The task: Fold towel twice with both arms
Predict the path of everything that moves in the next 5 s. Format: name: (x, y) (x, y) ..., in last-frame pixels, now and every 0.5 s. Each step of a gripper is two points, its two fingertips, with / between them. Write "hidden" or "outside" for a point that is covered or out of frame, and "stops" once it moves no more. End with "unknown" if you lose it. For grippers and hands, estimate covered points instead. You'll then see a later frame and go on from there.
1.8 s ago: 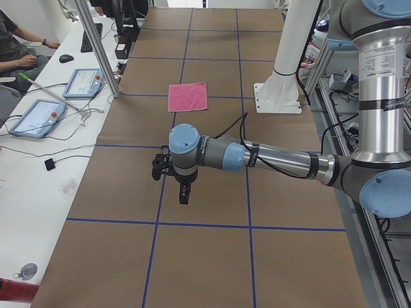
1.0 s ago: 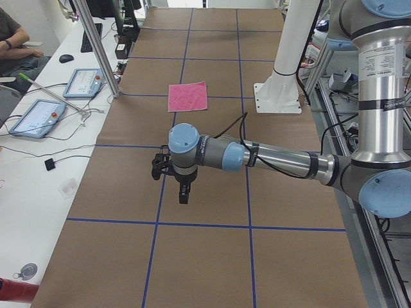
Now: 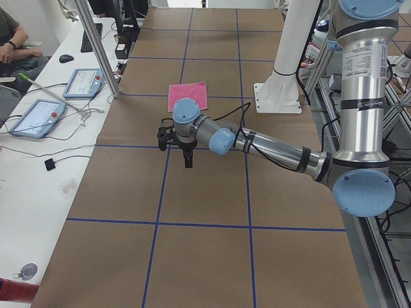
robot's left gripper: (188, 167)/(188, 148) (196, 128)/(191, 113) (207, 110)/(202, 99) (207, 108)/(202, 99) (206, 109)/(202, 101) (206, 110)/(202, 103) (207, 110)/(203, 104) (207, 110)/(204, 105) (207, 110)/(205, 107) (208, 108)/(208, 108) (208, 107)/(208, 107)
robot's right gripper: (205, 10)/(204, 7) (205, 14)/(204, 10) (205, 16)/(204, 13) (205, 17)/(204, 14) (205, 18)/(204, 14) (205, 19)/(204, 15) (205, 19)/(204, 16) (205, 19)/(204, 16) (205, 20)/(204, 16) (205, 20)/(204, 17) (200, 23)/(200, 19)

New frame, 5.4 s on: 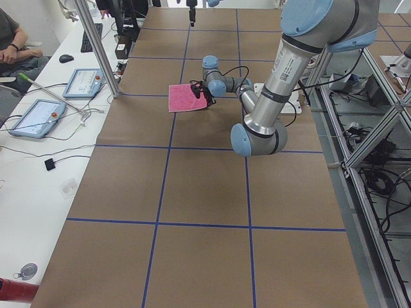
robot's right gripper: (194, 29)/(196, 25) (191, 52)/(196, 48) (200, 72)/(206, 68) (202, 80)/(208, 76) (201, 84)/(206, 80) (202, 85)/(206, 82) (204, 84)/(204, 84) (204, 82)/(204, 82) (206, 80)/(206, 80) (210, 80)/(210, 80) (212, 79)/(212, 79)

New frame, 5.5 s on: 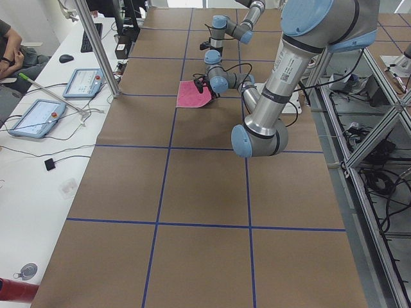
pink and grey towel: (195, 93) (194, 93) (193, 93) (191, 93) (189, 94) stops
robot's left gripper: (213, 99)/(213, 99) (211, 98)/(211, 98) (203, 98)/(203, 98) (195, 98)/(195, 98) (189, 100)/(189, 100) (186, 101)/(186, 101) (184, 101)/(184, 101) (184, 102)/(184, 102) (184, 104)/(181, 99) (183, 104)/(176, 93) (183, 103)/(176, 92)
robot's right gripper: (214, 78)/(214, 78) (211, 76)/(211, 76) (204, 74)/(204, 74) (198, 75)/(198, 75) (193, 78)/(193, 78) (188, 79)/(188, 79) (186, 79)/(186, 79) (183, 79)/(185, 79) (178, 79)/(186, 76) (179, 77)/(189, 74) (189, 81)/(199, 79)

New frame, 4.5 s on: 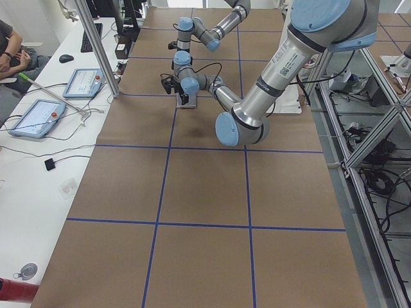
pink and grey towel: (187, 95) (187, 95) (187, 95) (187, 95) (187, 95) (189, 95) (197, 95) (205, 94) stops
robot's left gripper: (183, 104)/(176, 92) (183, 103)/(176, 92) (183, 103)/(176, 92) (183, 104)/(176, 92) (183, 104)/(176, 93) (183, 103)/(176, 92) (183, 101)/(177, 90) (183, 101)/(177, 90) (188, 102)/(182, 90) (199, 104)/(195, 94) (200, 104)/(198, 96)
robot's right gripper: (180, 77)/(190, 74) (190, 82)/(200, 79) (192, 85)/(200, 83) (192, 84)/(197, 83) (194, 83)/(194, 83) (200, 78)/(200, 78) (218, 83)/(218, 82) (227, 86)/(228, 85) (213, 77)/(222, 75) (192, 63)/(204, 62) (188, 62)/(199, 61)

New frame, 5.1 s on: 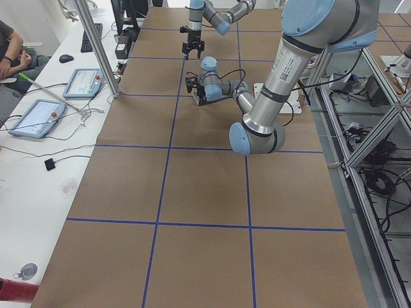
pink and grey towel: (208, 95) (208, 95) (208, 95) (208, 95) (208, 95) (208, 94) (201, 95) (198, 96) stops
robot's left gripper: (200, 105)/(198, 97) (199, 106)/(198, 99) (199, 106)/(198, 101) (199, 106)/(198, 102) (198, 104)/(198, 104) (189, 99)/(189, 99) (178, 95)/(178, 95) (181, 97)/(179, 85) (196, 104)/(192, 91) (208, 107)/(202, 94) (213, 106)/(208, 95)
robot's right gripper: (188, 62)/(199, 61) (188, 63)/(199, 61) (188, 63)/(199, 61) (188, 63)/(199, 61) (187, 61)/(198, 60) (186, 60)/(197, 58) (186, 60)/(197, 58) (185, 59)/(196, 58) (184, 57)/(195, 55) (184, 54)/(194, 52) (184, 54)/(194, 52)

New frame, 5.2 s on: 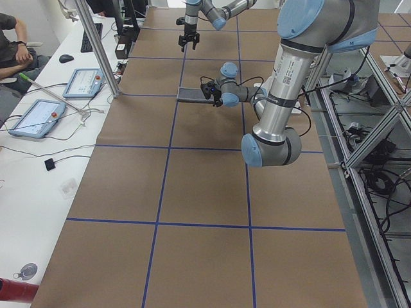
pink and grey towel: (197, 96) (197, 96) (197, 96) (197, 96) (197, 96) (197, 96) (197, 95) (196, 95) (194, 95) (190, 94) (187, 94)
robot's left gripper: (214, 104)/(209, 94) (215, 103)/(211, 95) (216, 103)/(213, 96) (216, 103)/(214, 97) (216, 103)/(214, 98) (216, 102)/(214, 99) (215, 99)/(215, 99) (215, 94)/(215, 93) (207, 89)/(207, 89) (194, 88)/(194, 88) (181, 86)/(181, 86)

